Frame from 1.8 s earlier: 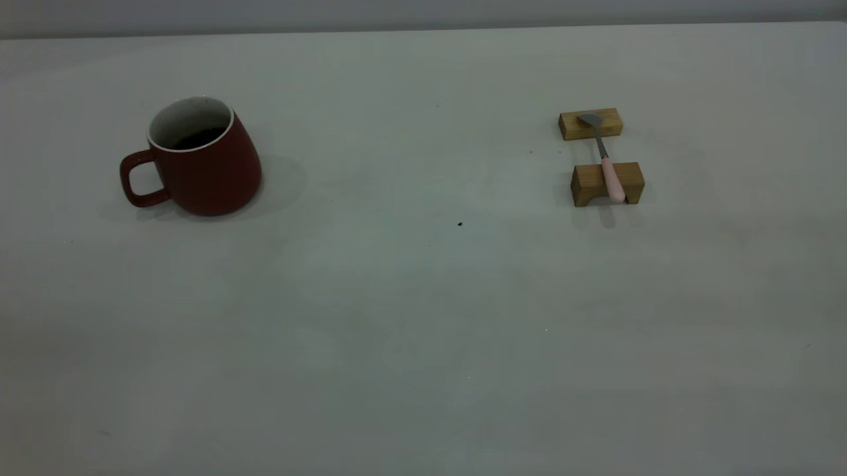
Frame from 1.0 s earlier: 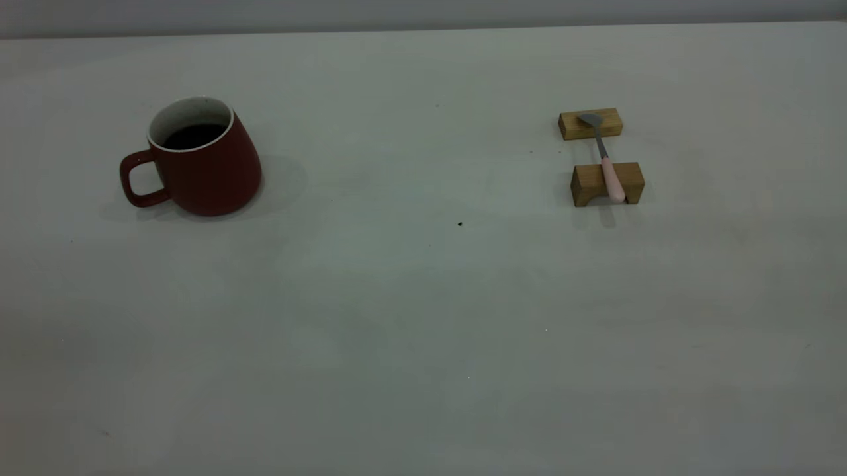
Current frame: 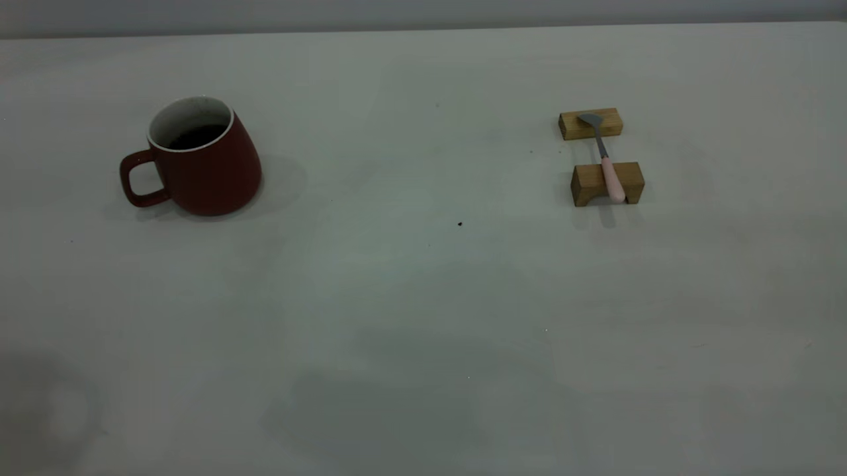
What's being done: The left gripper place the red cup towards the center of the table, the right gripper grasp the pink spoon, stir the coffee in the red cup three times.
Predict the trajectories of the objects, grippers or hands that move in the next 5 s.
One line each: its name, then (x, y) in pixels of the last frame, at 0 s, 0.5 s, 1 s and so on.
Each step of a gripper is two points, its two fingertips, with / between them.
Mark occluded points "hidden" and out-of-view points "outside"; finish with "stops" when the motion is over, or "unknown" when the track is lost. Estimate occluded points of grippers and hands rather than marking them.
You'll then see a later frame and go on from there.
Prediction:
red cup: (197, 157) (197, 157) (197, 157) (197, 157) (207, 152) (267, 151) (299, 156) (328, 160) (341, 163) stops
robot's left gripper: outside outside/(28, 95) (66, 119)/(98, 154) (111, 147)/(133, 182) (146, 151)/(160, 179) (216, 158)/(223, 175) (284, 169)/(291, 187) (289, 158)/(306, 200) outside outside outside

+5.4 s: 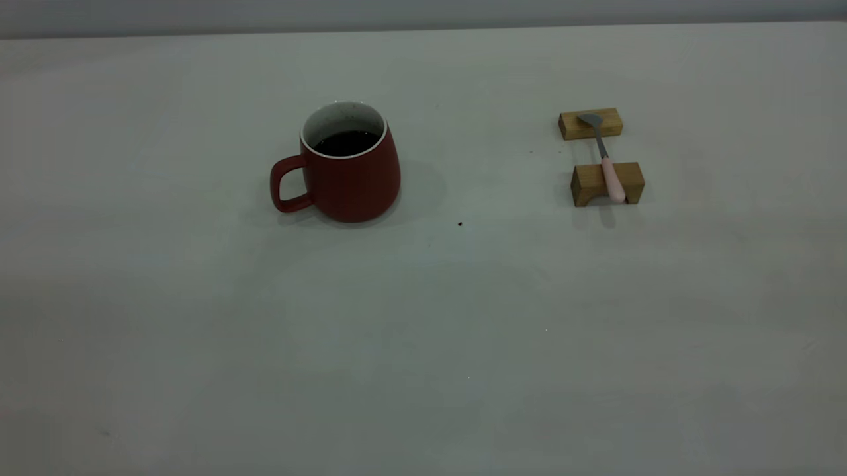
pink-handled spoon: (605, 157) (605, 157) (605, 157) (605, 157) (605, 157) (605, 157) (605, 157) (605, 157) (605, 156) (558, 119) (468, 52)
robot's right gripper: outside outside outside outside outside (659, 141)/(723, 135) (580, 170)/(635, 162) (594, 194)/(648, 184) (597, 204)/(645, 195) (630, 196)/(642, 193) (544, 73)/(559, 81)

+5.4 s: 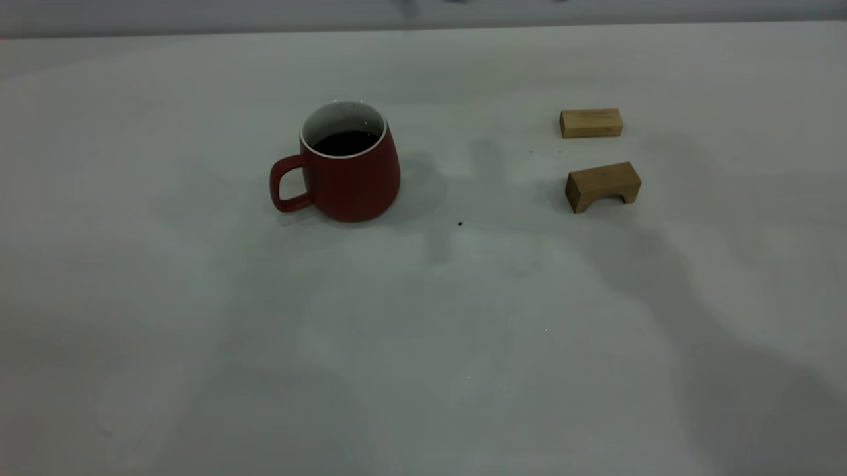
pink-handled spoon: (404, 3) (300, 74) (312, 102) (313, 118) (314, 120) (317, 122) (326, 128) (317, 122) (322, 130) (332, 142) (341, 153)
robot's right gripper: outside (260, 3)/(254, 14) (272, 66)/(268, 77) (288, 85)/(285, 95) (326, 73)/(323, 82) (280, 66)/(280, 80) (315, 86)/(312, 94) (272, 71)/(272, 83) (289, 74)/(292, 88) (298, 73)/(308, 116) (359, 34)/(417, 80)

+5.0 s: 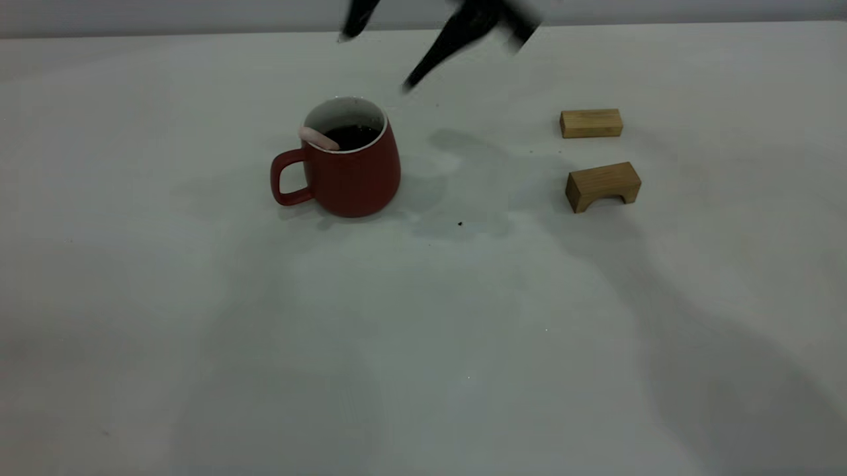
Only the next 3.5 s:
robot's right gripper: (359, 34)/(417, 80) outside outside outside outside outside outside outside

